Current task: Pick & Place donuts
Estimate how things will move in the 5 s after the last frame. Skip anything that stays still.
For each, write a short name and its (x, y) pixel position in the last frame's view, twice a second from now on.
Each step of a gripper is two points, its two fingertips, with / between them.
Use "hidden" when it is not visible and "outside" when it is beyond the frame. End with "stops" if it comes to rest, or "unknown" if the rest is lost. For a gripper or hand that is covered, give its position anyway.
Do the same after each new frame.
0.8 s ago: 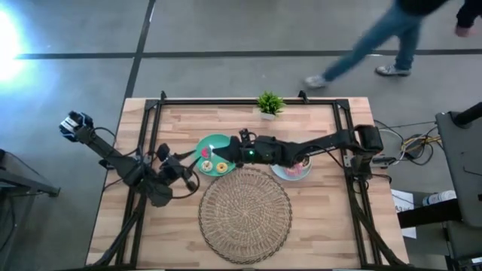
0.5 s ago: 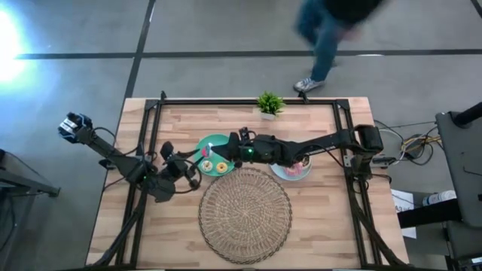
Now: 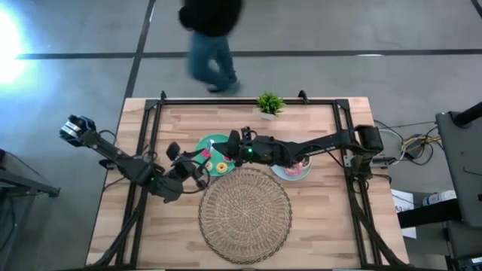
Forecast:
small blue donut: (210, 146) (210, 146) (210, 146) (211, 146) (210, 147) hidden hidden hidden (220, 150) stops
robot's left gripper: (205, 150)/(210, 156) (204, 147)/(211, 154) (204, 142)/(211, 149) (208, 146)/(210, 148) (208, 146)/(208, 146) (210, 148)/(210, 148) (217, 144)/(217, 144) (217, 145)/(217, 146) (212, 148)/(213, 152) (215, 178)/(214, 182) (200, 180)/(197, 182)
robot's right gripper: (213, 145)/(213, 145) (213, 145)/(213, 145) (213, 145)/(213, 145) (214, 146)/(214, 146) (218, 147)/(221, 148) (243, 129)/(248, 130) (245, 129)/(250, 130) (246, 132)/(251, 132) (246, 136)/(251, 135) (277, 144)/(280, 141) (290, 149)/(290, 146)

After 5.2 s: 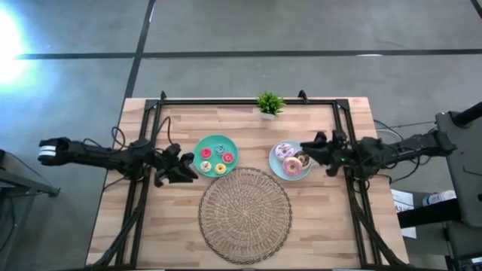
robot's left gripper: (197, 177)/(194, 180) (199, 171)/(197, 173) (194, 174)/(191, 177) (181, 171)/(177, 174) (183, 180)/(180, 185) (187, 175)/(185, 180) stops
robot's right gripper: (301, 150)/(299, 146) (313, 153)/(310, 149) (311, 155)/(308, 151) (310, 155)/(308, 151) (310, 155)/(308, 151) (310, 155)/(308, 151) (310, 155)/(308, 151) (310, 156)/(308, 151) (310, 175)/(308, 169) stops

